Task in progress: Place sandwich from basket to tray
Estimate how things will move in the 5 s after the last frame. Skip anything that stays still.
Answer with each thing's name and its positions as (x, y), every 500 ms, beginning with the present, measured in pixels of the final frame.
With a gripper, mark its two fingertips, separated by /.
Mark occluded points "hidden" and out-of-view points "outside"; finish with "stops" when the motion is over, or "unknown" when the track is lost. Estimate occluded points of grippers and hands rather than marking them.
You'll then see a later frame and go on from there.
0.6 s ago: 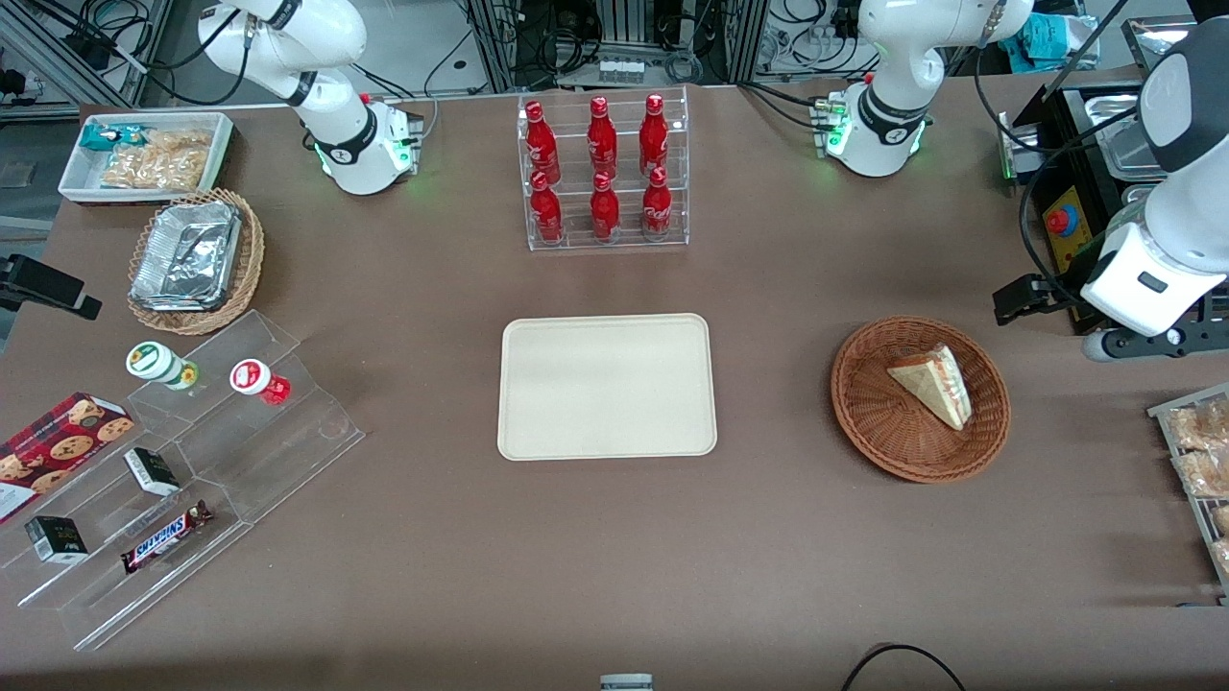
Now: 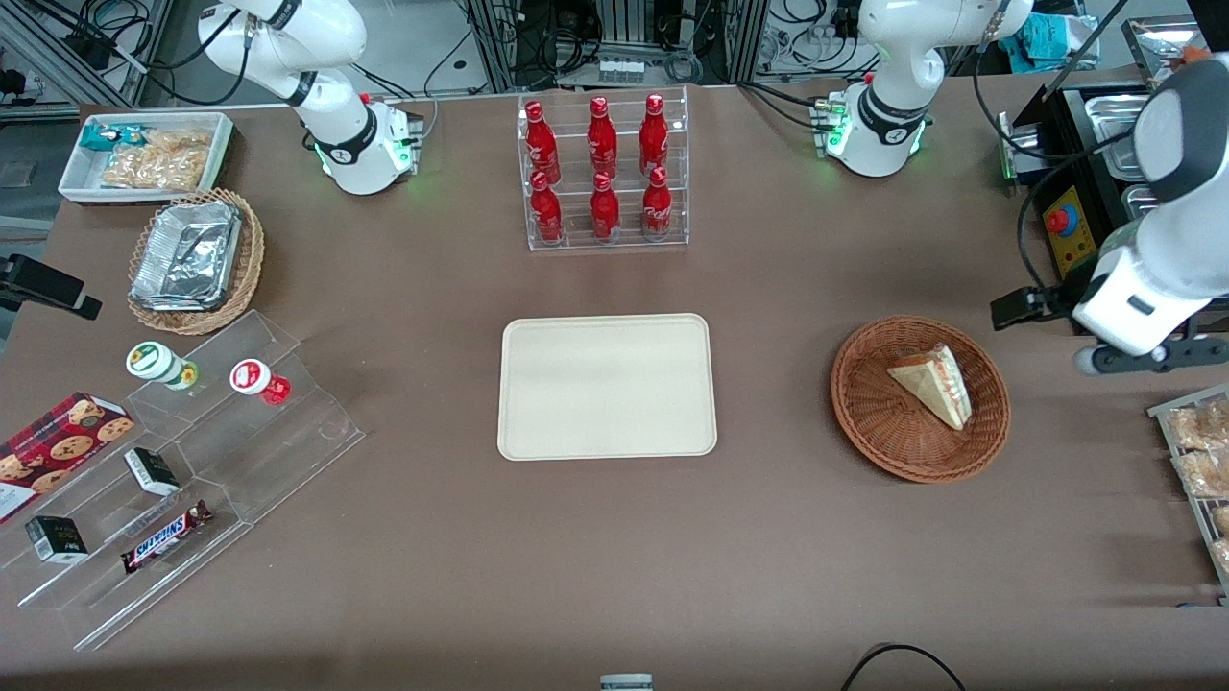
wrapped triangular sandwich: (935, 384) (935, 384) (935, 384) (935, 384) (934, 385) (934, 385) (909, 386) (812, 389) (698, 390) (633, 388) (614, 388)
gripper: (997, 325)/(1068, 317) (941, 367)/(999, 361) (945, 368)/(989, 341) (947, 389)/(970, 345) (935, 387)/(955, 343) (925, 378)/(934, 356) (909, 364)/(915, 358) (810, 360)/(819, 358) (691, 360)/(699, 358) (627, 359)/(634, 357) (607, 369)/(615, 366)

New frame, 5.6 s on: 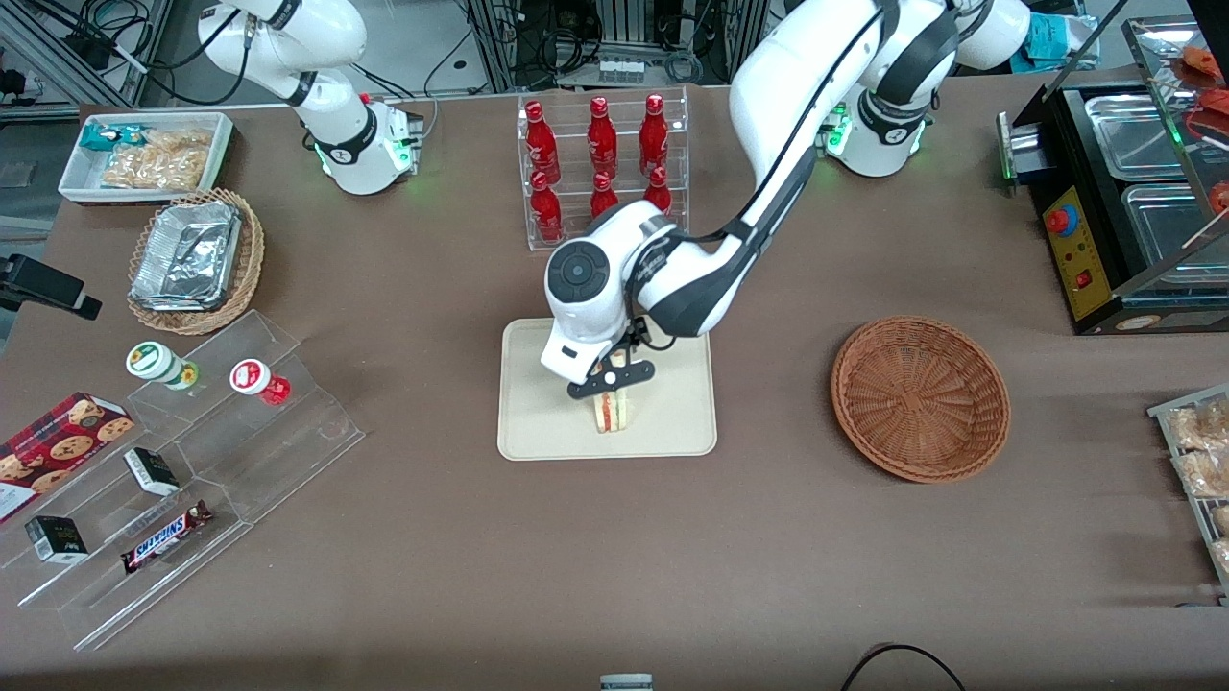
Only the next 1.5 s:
gripper: (583, 364)/(632, 349) (680, 351)/(736, 334) (823, 313)/(887, 304) (951, 285)/(1021, 285)

